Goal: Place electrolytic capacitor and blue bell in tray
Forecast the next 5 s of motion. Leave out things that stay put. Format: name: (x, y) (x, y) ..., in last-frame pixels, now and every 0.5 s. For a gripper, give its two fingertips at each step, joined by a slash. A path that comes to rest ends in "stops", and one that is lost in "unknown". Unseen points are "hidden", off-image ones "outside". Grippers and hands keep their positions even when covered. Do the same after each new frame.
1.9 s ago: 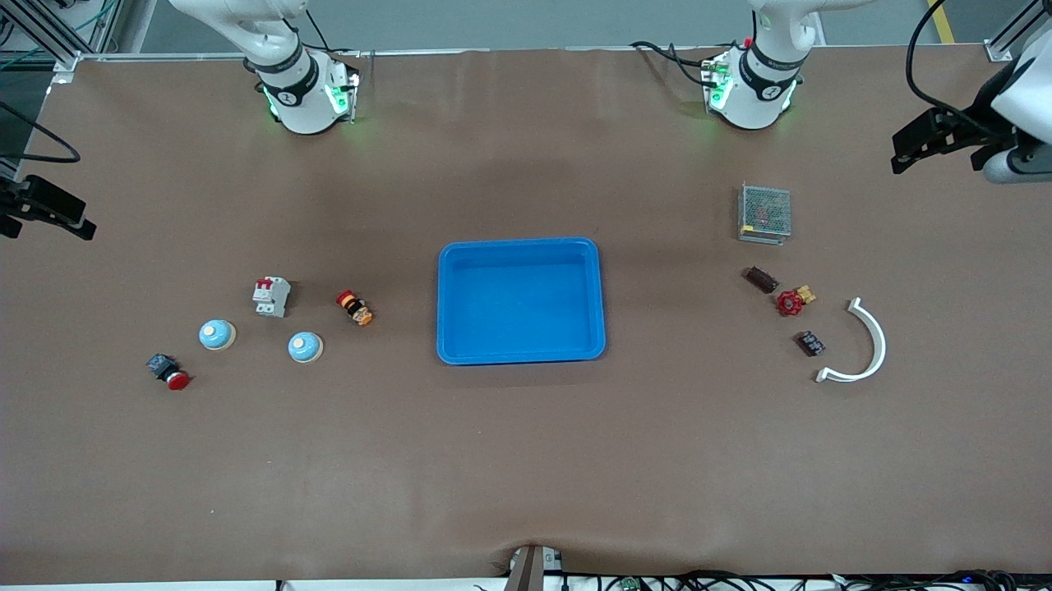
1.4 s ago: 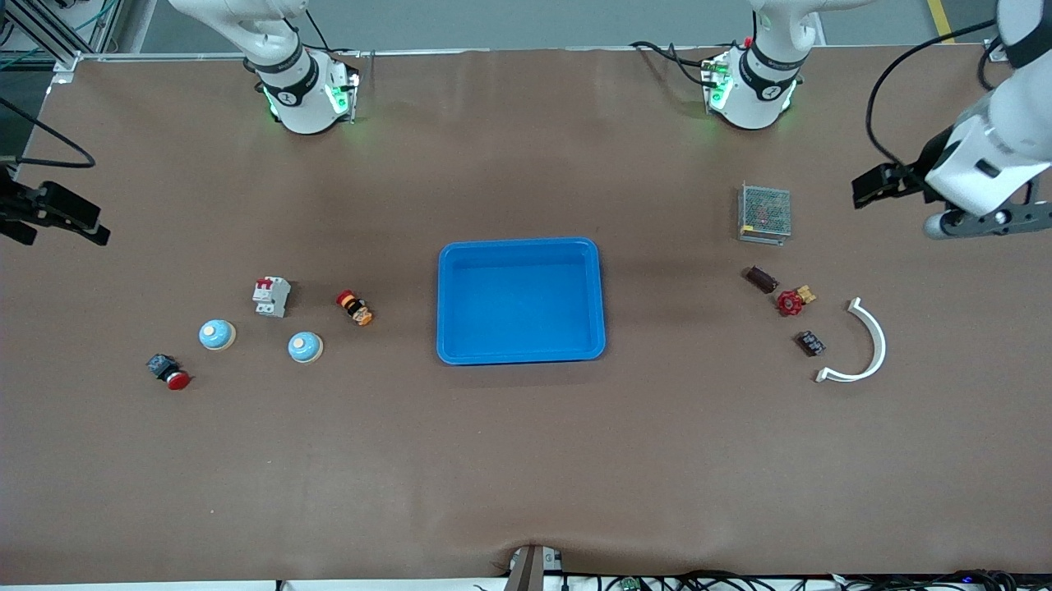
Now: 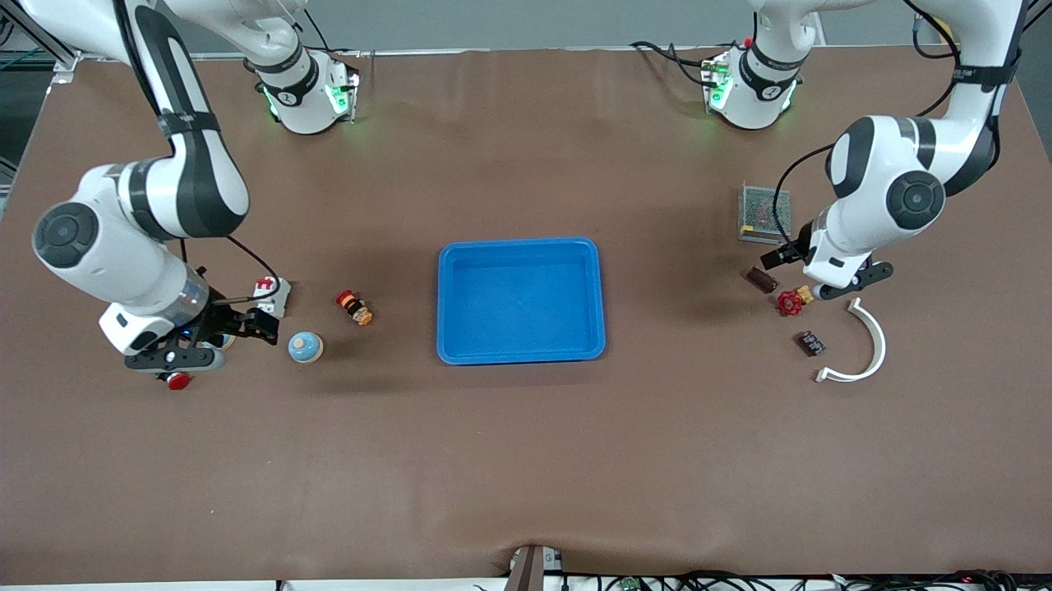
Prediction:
dark brown cylindrical capacitor: (761, 279) (761, 279) (755, 282) (744, 287) (727, 292) (678, 304) (620, 307) (579, 294) hidden hidden hidden
robot's left gripper: (768, 263)/(809, 247) (771, 280)/(805, 257) (759, 289)/(781, 267) (751, 283)/(760, 274) (719, 296)/(727, 285) (667, 307)/(673, 295) (610, 307)/(615, 295) (572, 294)/(577, 281) (555, 288)/(559, 275) (551, 296)/(558, 273) (599, 319)/(608, 273)
robot's right gripper: (223, 343)/(273, 341) (246, 351)/(293, 349) (262, 348)/(307, 345) (268, 343)/(311, 340) (275, 350)/(318, 347) (278, 351)/(320, 348) (280, 349)/(322, 347) (281, 350)/(322, 347) (284, 351)/(322, 349) stops

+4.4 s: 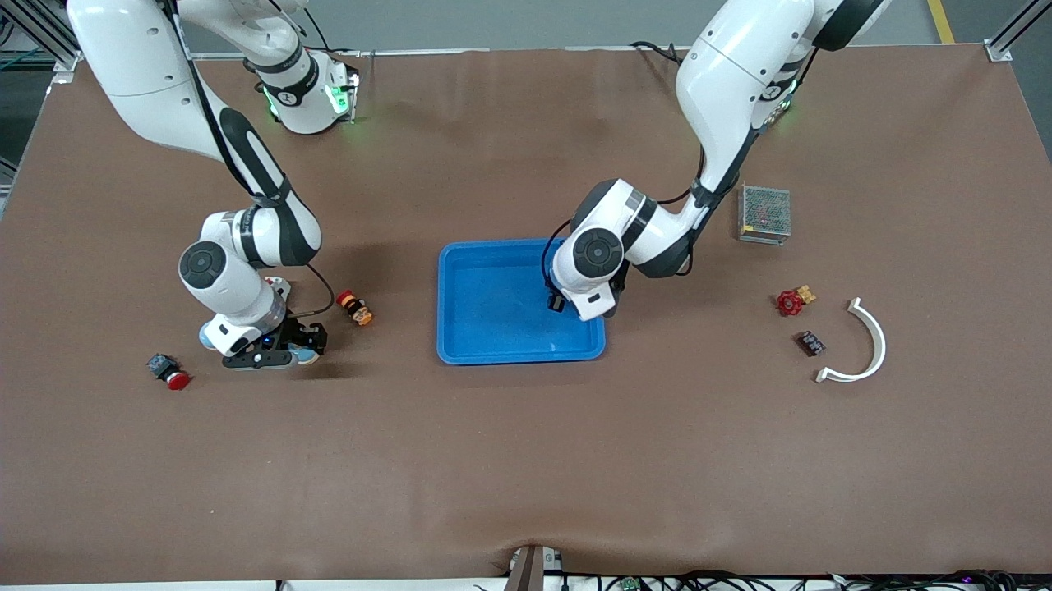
light blue bell: (304, 346) (315, 342) (326, 337) (393, 313) (469, 286) hidden hidden hidden hidden (483, 286) (483, 286)
robot's left gripper: (552, 291)/(558, 273) (582, 318)/(591, 273) (682, 327)/(695, 280) (763, 335)/(777, 295) (789, 341)/(804, 309) (801, 355)/(813, 329) (802, 356)/(815, 334) (808, 350)/(812, 343) (794, 348)/(795, 347) (790, 344)/(791, 343) (804, 343)/(810, 334)
robot's right gripper: (289, 353)/(318, 351) (286, 357)/(316, 355) (301, 338)/(333, 339) (405, 298)/(435, 304) (456, 278)/(485, 286) (462, 283)/(490, 291) (463, 286)/(490, 293) (470, 284)/(498, 291) (461, 278)/(502, 288) (369, 279)/(419, 281) (233, 310)/(288, 301)

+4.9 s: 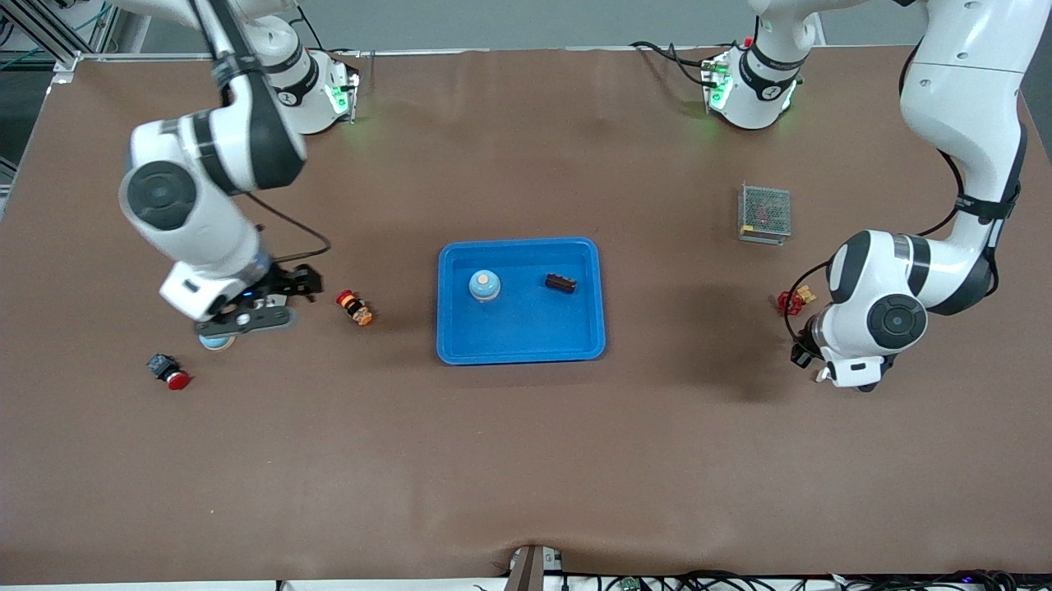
black electrolytic capacitor: hidden hidden hidden (810, 343) (810, 343) (810, 343) hidden hidden (587, 325) (582, 323) (574, 320)
robot's left gripper: (799, 342)/(803, 336) (810, 346)/(817, 336) (810, 351)/(819, 339) (807, 352)/(817, 339) (803, 354)/(812, 342) (793, 357)/(802, 344) (741, 355)/(748, 341) (669, 345)/(674, 330) (601, 333)/(605, 318) (566, 326)/(569, 311) (566, 332)/(570, 311)
robot's right gripper: (255, 305)/(310, 297) (167, 329)/(220, 312) (158, 346)/(207, 326) (162, 352)/(207, 332) (189, 350)/(231, 330) (192, 350)/(233, 330) (188, 347)/(228, 327) (193, 348)/(233, 328) (196, 347)/(232, 329) (203, 347)/(232, 333) (197, 355)/(226, 340)

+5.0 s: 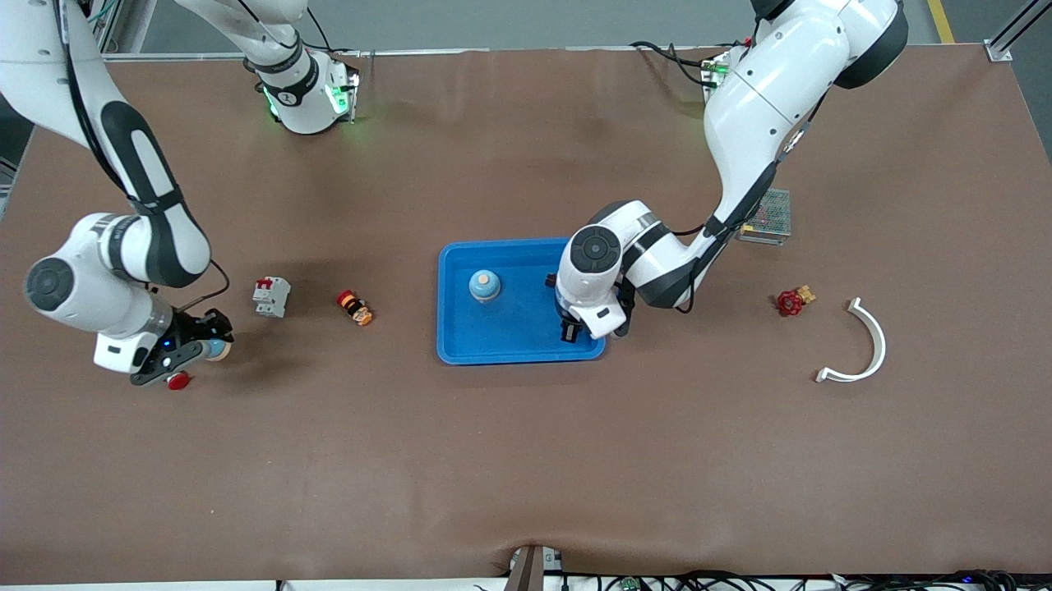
light blue bell: (214, 346) (283, 338) (351, 330) (418, 323) (464, 322) (475, 320) stops
robot's left gripper: (566, 330)/(570, 311) (573, 361)/(582, 319) (619, 373)/(638, 329) (694, 365)/(730, 325) (759, 360)/(804, 326) (804, 321)/(861, 294) (873, 280)/(939, 262) (906, 215)/(975, 203) (908, 188)/(979, 179) (899, 186)/(970, 181) (892, 183)/(963, 181)
robot's right gripper: (198, 355)/(227, 339) (220, 352)/(256, 342) (321, 330)/(357, 333) (406, 318)/(439, 326) (447, 315)/(478, 322) (456, 316)/(486, 323) (463, 318)/(493, 324) (466, 321)/(495, 327) (467, 323)/(496, 328) (461, 321)/(502, 329) (433, 284)/(481, 294)

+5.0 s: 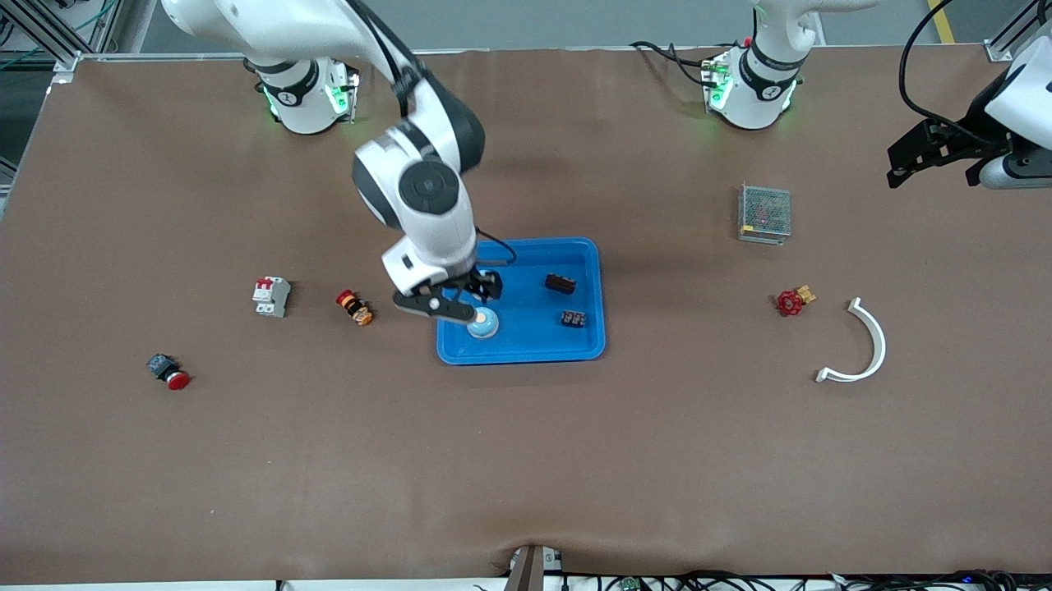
robot's right gripper: (436, 288)/(484, 298) (338, 214)/(397, 223) (186, 197)/(251, 201) (72, 219)/(140, 220) (14, 232)/(87, 236) outside/(45, 237) outside/(49, 237) outside/(53, 234) outside/(60, 235) outside/(61, 235) (5, 226)/(78, 229)

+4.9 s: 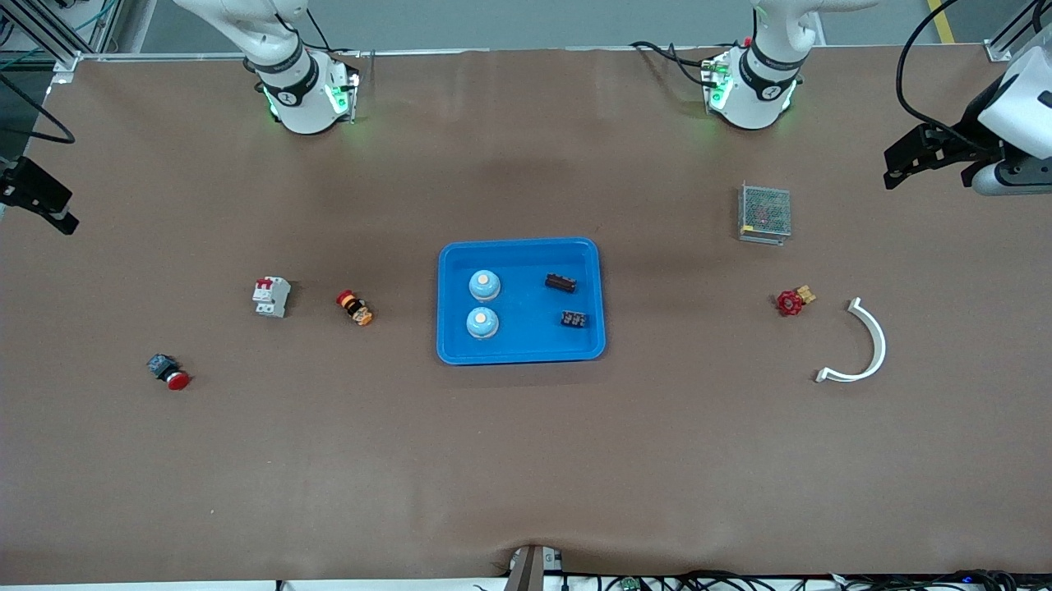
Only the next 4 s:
robot's right gripper: outside/(71, 230) (11, 224)/(82, 226) (29, 211)/(97, 212) (31, 210)/(99, 212) (33, 210)/(100, 212) (46, 212)/(115, 212) stops

